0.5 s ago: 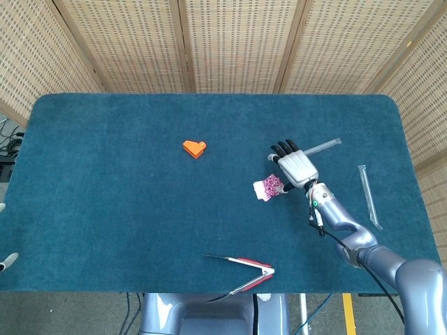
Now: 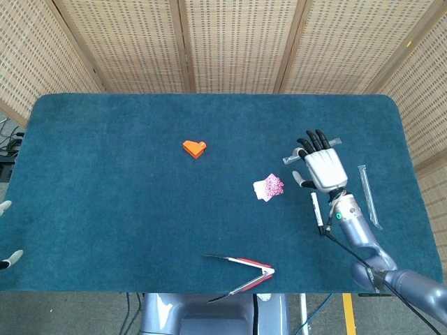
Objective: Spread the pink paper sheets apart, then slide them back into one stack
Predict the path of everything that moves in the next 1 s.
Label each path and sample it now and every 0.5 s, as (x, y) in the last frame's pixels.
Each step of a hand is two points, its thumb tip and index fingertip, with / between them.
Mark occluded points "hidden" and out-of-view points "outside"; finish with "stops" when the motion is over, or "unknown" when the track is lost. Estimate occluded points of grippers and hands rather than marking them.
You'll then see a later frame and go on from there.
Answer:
left robot hand: (22, 252)/(10, 202) (26, 251)/(16, 202) (35, 253)/(29, 203)
right robot hand: (294, 172)/(294, 154) (344, 188)/(348, 172) (370, 218)/(376, 202)

